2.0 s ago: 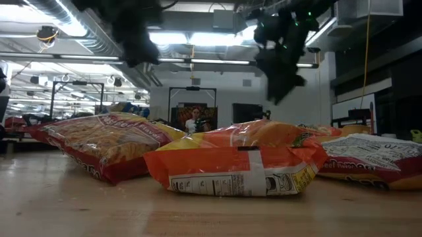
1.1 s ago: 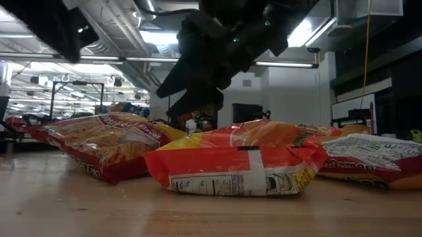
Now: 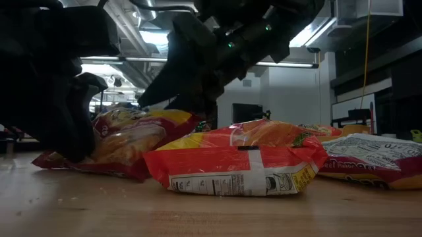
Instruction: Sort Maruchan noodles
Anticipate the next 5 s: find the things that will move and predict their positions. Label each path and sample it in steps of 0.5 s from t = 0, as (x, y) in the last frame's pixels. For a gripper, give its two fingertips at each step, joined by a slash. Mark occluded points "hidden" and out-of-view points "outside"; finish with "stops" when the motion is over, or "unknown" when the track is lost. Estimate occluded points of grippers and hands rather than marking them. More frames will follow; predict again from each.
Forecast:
dark red ramen packet: (119, 144) (123, 146) (126, 146) (131, 120) (259, 51) (405, 50) hidden hidden hidden hidden hidden
robot's left gripper: (91, 158)/(81, 161) (102, 154)/(94, 157) (104, 152)/(96, 154) (109, 61)/(103, 51) (128, 8)/outside (126, 10)/outside (128, 12)/(126, 1) (129, 12)/(126, 2) (130, 13)/(127, 4) (131, 14)/(129, 5) (138, 21)/(136, 12)
robot's right gripper: (141, 105)/(155, 123) (141, 127)/(154, 147) (148, 138)/(152, 144) (150, 114)/(150, 115) (274, 31)/(274, 32) outside outside stops

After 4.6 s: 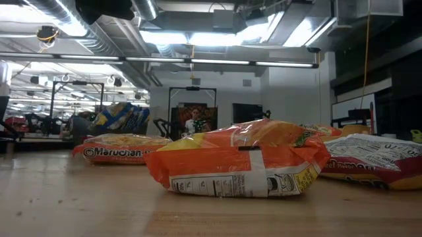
robot's left gripper: (133, 16)/(131, 7) (137, 21)/(136, 12) (137, 21)/(136, 12) (137, 21)/(136, 12) (138, 22)/(137, 13) (138, 22)/(137, 13) (135, 21)/(133, 10) outside (251, 27)/(250, 8) (298, 98)/(303, 86) (289, 146)/(294, 139)
robot's right gripper: outside outside outside outside outside outside outside (376, 88)/(383, 99) (367, 112)/(391, 130) (358, 121)/(383, 140) (356, 138)/(381, 155)

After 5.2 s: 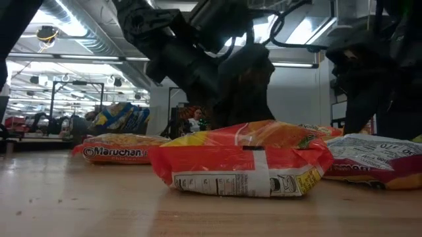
dark red ramen packet: (369, 161) (369, 162) (367, 162) (362, 157) (358, 140) (353, 125) hidden hidden hidden hidden hidden
orange ramen packet: (241, 161) (236, 161) (227, 162) (213, 163) (196, 163) stops
robot's left gripper: (285, 156)/(290, 150) (287, 172)/(293, 167) (284, 175)/(290, 169) (274, 147)/(279, 140) (257, 66)/(260, 56) (245, 50)/(248, 41) (244, 51)/(247, 42) (234, 62)/(237, 55) (234, 64)/(237, 56) (247, 55)/(250, 47) (280, 57)/(284, 46)
robot's right gripper: (351, 140)/(376, 159) (344, 153)/(371, 174) (339, 157)/(361, 175) (339, 155)/(350, 165) (337, 122)/(344, 130) (356, 88)/(356, 88) outside outside outside outside outside

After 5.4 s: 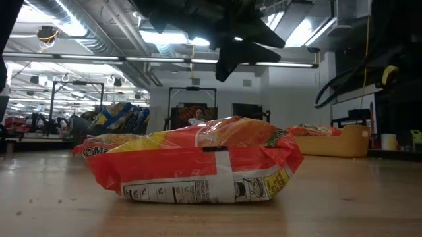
dark red ramen packet: hidden (394, 157) (363, 156) (363, 156) (363, 156) (362, 153) (356, 144) (348, 137) (344, 135) (356, 112) (389, 26)
robot's left gripper: (280, 56)/(283, 45) (271, 44)/(272, 29) (272, 53)/(274, 40) (307, 105)/(310, 95) (326, 126)/(328, 123) (311, 152)/(312, 152) (299, 166)/(299, 166) (287, 179)/(287, 179) (287, 173)/(287, 173) (273, 112)/(273, 112) (259, 46)/(259, 46)
robot's right gripper: outside (367, 147)/(376, 150) (347, 124)/(357, 129) (372, 114)/(408, 128) (370, 113)/(402, 127) (358, 107)/(389, 123) (338, 119)/(372, 138) (327, 129)/(359, 151) (331, 135)/(344, 146) (329, 114)/(339, 125) outside

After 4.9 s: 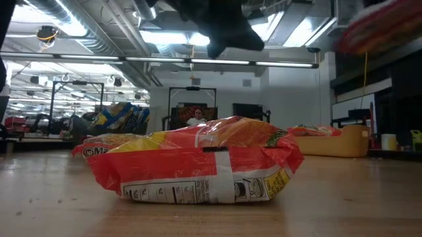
orange ramen packet: (196, 163) (196, 163) (196, 163) (196, 163) (196, 163) (196, 163) (196, 163) (196, 163) (196, 163) (204, 164) (213, 166)
robot's left gripper: (262, 48)/(262, 48) (246, 60)/(246, 60) (245, 63)/(245, 63) (245, 64)/(245, 64) (245, 65)/(245, 65) (246, 63)/(246, 63) (244, 52)/(244, 52) (162, 63)/(162, 63) (107, 141)/(107, 141) (150, 147)/(150, 147) (169, 156)/(169, 156)
robot's right gripper: outside outside outside outside outside outside outside outside (339, 3)/(359, 26) (302, 26)/(325, 50) (269, 52)/(291, 74)

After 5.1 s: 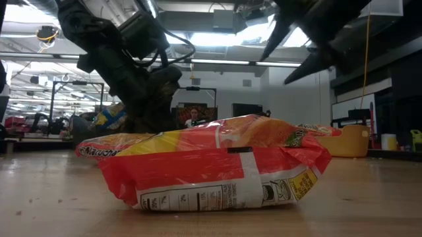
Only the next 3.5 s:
orange ramen packet: (124, 149) (117, 149) (112, 149) stops
dark red ramen packet: hidden hidden (193, 141) (193, 141) (193, 140) (219, 119) (284, 72) (350, 25)
robot's left gripper: (168, 157)/(168, 157) (148, 170)/(148, 170) (152, 168)/(152, 168) (152, 167)/(153, 167) (156, 166)/(156, 166) (160, 157)/(160, 157) (155, 123)/(155, 123) (158, 98)/(158, 98)
robot's right gripper: (262, 61)/(285, 82) (234, 94)/(257, 112) (222, 88)/(243, 107) (198, 109)/(218, 130) (180, 129)/(200, 149) (186, 137)/(190, 142) (191, 115)/(194, 118) (293, 19)/(293, 25)

